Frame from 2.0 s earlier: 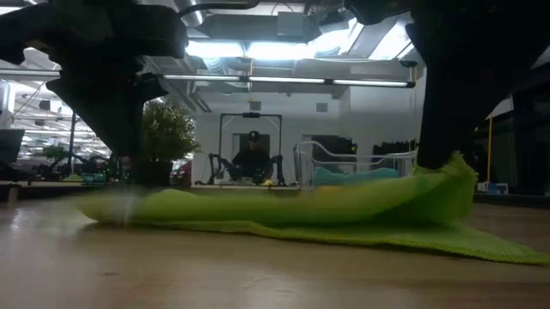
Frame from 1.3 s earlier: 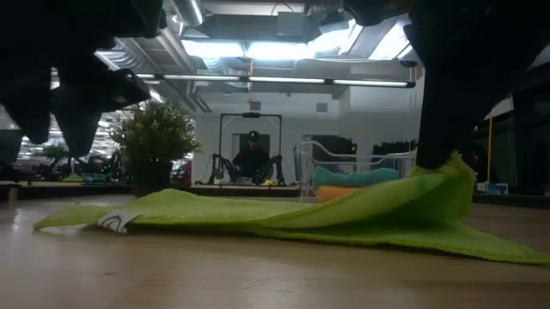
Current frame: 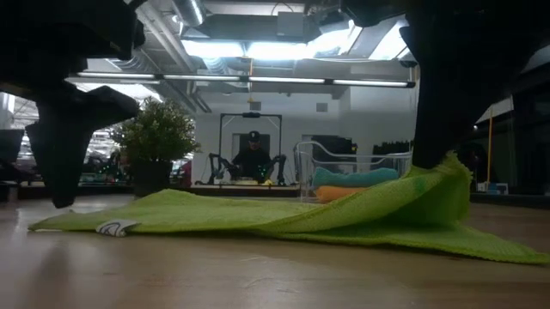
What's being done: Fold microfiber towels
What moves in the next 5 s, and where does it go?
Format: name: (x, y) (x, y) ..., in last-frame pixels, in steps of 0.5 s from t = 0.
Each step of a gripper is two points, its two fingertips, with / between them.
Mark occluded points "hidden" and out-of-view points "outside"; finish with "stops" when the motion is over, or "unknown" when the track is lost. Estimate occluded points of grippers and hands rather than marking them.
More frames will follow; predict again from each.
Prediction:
green microfiber towel: (309, 215) (309, 215) (311, 215) (314, 203) (316, 191) (328, 194) (332, 199) (330, 207) (326, 206) (321, 206) (317, 207)
robot's left gripper: (62, 206)/outside (70, 244)/outside (74, 241)/(73, 241) (117, 166)/(117, 166) (201, 138)/(201, 138) (235, 136)/(235, 136) (242, 143)/(242, 143) (231, 142)/(231, 142) (206, 143)/(206, 143) (185, 139)/(185, 139) (175, 142)/(175, 142)
robot's right gripper: (425, 168)/(425, 168) (423, 168)/(424, 168) (424, 168)/(424, 168) (433, 159)/(433, 159) (410, 118)/(410, 118) (392, 120)/(392, 120) (396, 138)/(396, 138) (387, 147)/(387, 147) (394, 156)/(394, 156) (419, 160)/(419, 160) (408, 168)/(408, 168)

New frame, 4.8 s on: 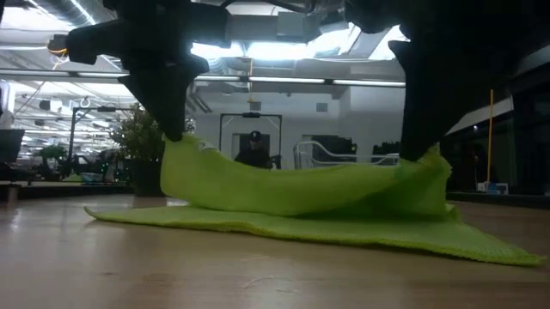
green microfiber towel: (318, 205) (315, 209) (315, 207) (316, 209) (320, 218) (320, 220) (320, 220) (316, 222) (316, 223) (289, 221) (264, 220)
robot's left gripper: (177, 140)/(177, 140) (165, 141)/(165, 141) (160, 142)/(160, 142) (154, 143)/(154, 143) (148, 144)/(137, 143) (136, 147)/(125, 146) (160, 174)/(150, 167) (149, 214)/(140, 213) (148, 214)/(139, 213) (114, 214)/(96, 214) (126, 212)/(111, 213)
robot's right gripper: (412, 160)/(412, 160) (418, 172)/(418, 172) (421, 174)/(421, 174) (435, 179)/(436, 179) (500, 194)/(503, 195) outside (445, 38)/(448, 55) (432, 193)/(441, 194) outside (427, 212)/(434, 209) (356, 197)/(365, 195)

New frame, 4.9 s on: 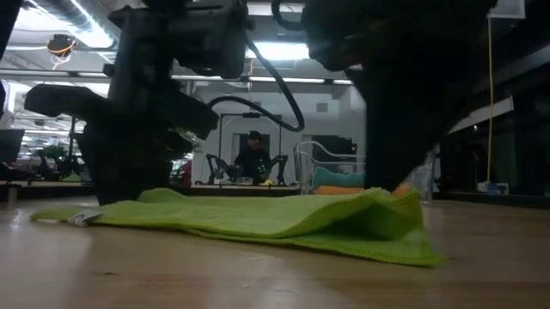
robot's left gripper: (125, 212)/(110, 213) (130, 212)/(115, 213) (141, 206)/(127, 207) (183, 178)/(174, 179) (197, 187)/(192, 192) (181, 187)/(175, 187) (193, 194)/(190, 197) (146, 112)/(145, 106) (120, 65)/(119, 57) outside outside
robot's right gripper: (370, 197)/(379, 196) (417, 235)/(422, 230) (413, 191)/(418, 189) (383, 118)/(389, 122) (366, 89)/(375, 100) (363, 90)/(372, 101) (360, 88)/(369, 100) (362, 47)/(374, 67) (421, 2)/(415, 11) (468, 30)/(451, 41) (494, 117)/(474, 122)

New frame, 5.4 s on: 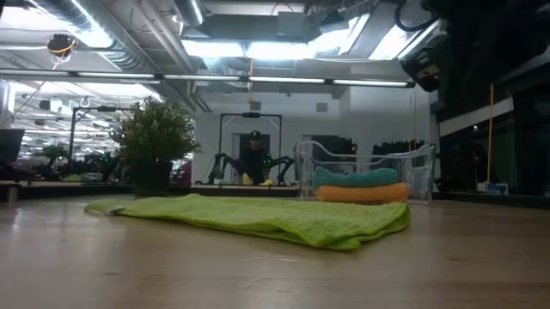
green microfiber towel: (266, 219) (266, 219) (266, 219) (266, 219) (266, 219) (266, 219) (266, 219) (266, 218) (265, 218) (265, 218) (282, 216)
robot's left gripper: outside outside (327, 41)/outside (331, 67)/(369, 32) (308, 132)/(345, 116) (297, 235)/(324, 262) (332, 217)/(371, 234) (312, 252)/(344, 276) (310, 260)/(335, 282) (311, 268)/(323, 279) (347, 254)/(348, 255)
robot's right gripper: (465, 95)/(448, 102) (477, 90)/(434, 109) (483, 88)/(429, 112) (501, 91)/(434, 112) (448, 150)/(389, 153) (442, 213)/(378, 203) (448, 232)/(380, 215) (451, 255)/(383, 236) (433, 250)/(372, 233) (408, 245)/(387, 238) (416, 235)/(415, 234)

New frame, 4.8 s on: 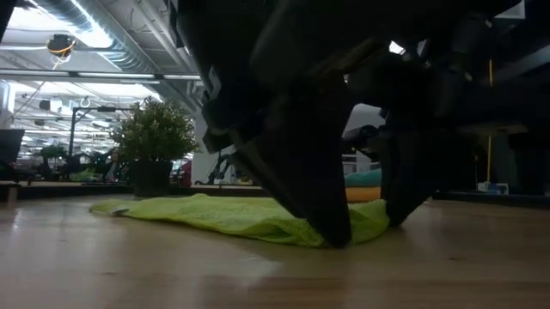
green microfiber towel: (260, 218) (315, 214) (312, 176) (292, 165) (261, 172) (247, 183) (238, 195) (232, 202) (236, 208) stops
robot's left gripper: (312, 274)/(314, 275) (391, 214)/(391, 214) (367, 86)/(367, 86) (267, 108)/(267, 108) (219, 120)/(219, 120) (225, 126)/(225, 126) (190, 162)/(190, 162) (184, 184)/(183, 187) (180, 166)/(179, 177) (177, 71)/(181, 70) (153, 52)/(162, 49)
robot's right gripper: (396, 241)/(394, 240) (471, 209)/(471, 209) (465, 124)/(465, 125) (358, 101)/(358, 101) (309, 127)/(309, 127) (288, 142)/(288, 142) (279, 172)/(279, 172) (273, 175)/(273, 175) (273, 174)/(272, 173) (298, 122)/(295, 127) (288, 112)/(282, 125)

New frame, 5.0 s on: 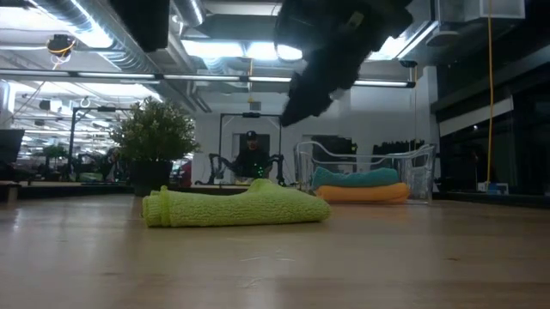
green microfiber towel: (236, 208) (238, 208) (248, 208) (248, 208) (247, 208) (240, 207) (247, 208) stops
robot's left gripper: (153, 52)/(162, 49) (156, 61)/(170, 53) (159, 60)/(173, 53) (159, 58)/(173, 49) (176, 64)/(192, 57) (173, 62)/(188, 54) (172, 62)/(186, 54) (172, 61)/(186, 52) (168, 56)/(182, 46) (229, 43)/(239, 28) (211, 67)/(219, 55)
robot's right gripper: (288, 112)/(282, 125) (262, 203)/(263, 202) (263, 152)/(263, 156) (261, 136)/(261, 143) (216, 165)/(221, 170) (207, 205)/(213, 207) (211, 122)/(216, 132) (222, 99)/(222, 115) (338, 74)/(331, 91) (360, 53)/(342, 67) (361, 42)/(336, 69)

